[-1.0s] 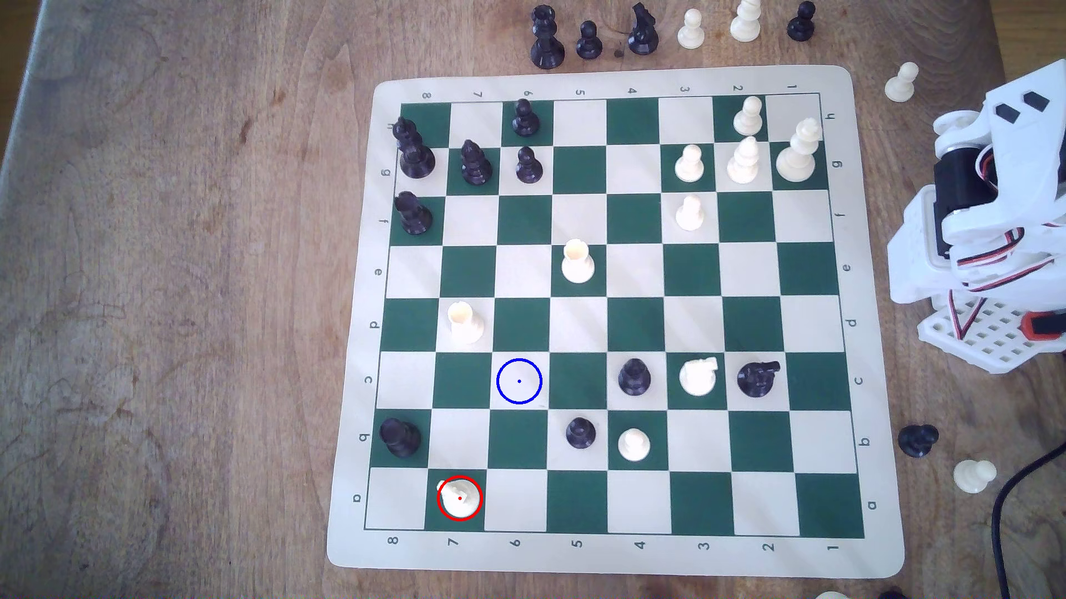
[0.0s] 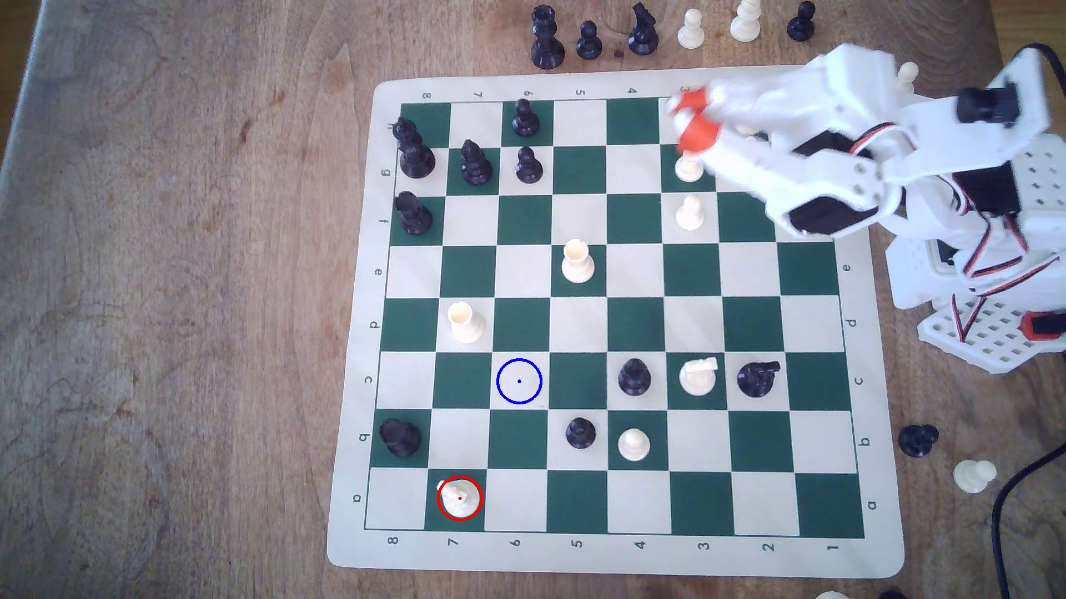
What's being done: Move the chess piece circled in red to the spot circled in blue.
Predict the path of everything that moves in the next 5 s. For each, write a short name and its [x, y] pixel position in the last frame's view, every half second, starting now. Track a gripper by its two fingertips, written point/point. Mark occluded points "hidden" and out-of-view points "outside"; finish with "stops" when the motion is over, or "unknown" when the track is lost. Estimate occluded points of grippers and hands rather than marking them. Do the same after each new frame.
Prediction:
gripper: [676, 104]/[676, 105] [587, 296]/[587, 297] [524, 413]/[524, 414] [440, 475]/[440, 480] [457, 486]/[456, 509] [450, 493]/[449, 520] [450, 493]/[450, 502] [432, 456]/[432, 461] [511, 404]/[511, 409] [508, 381]/[510, 386] [506, 375]/[507, 380]

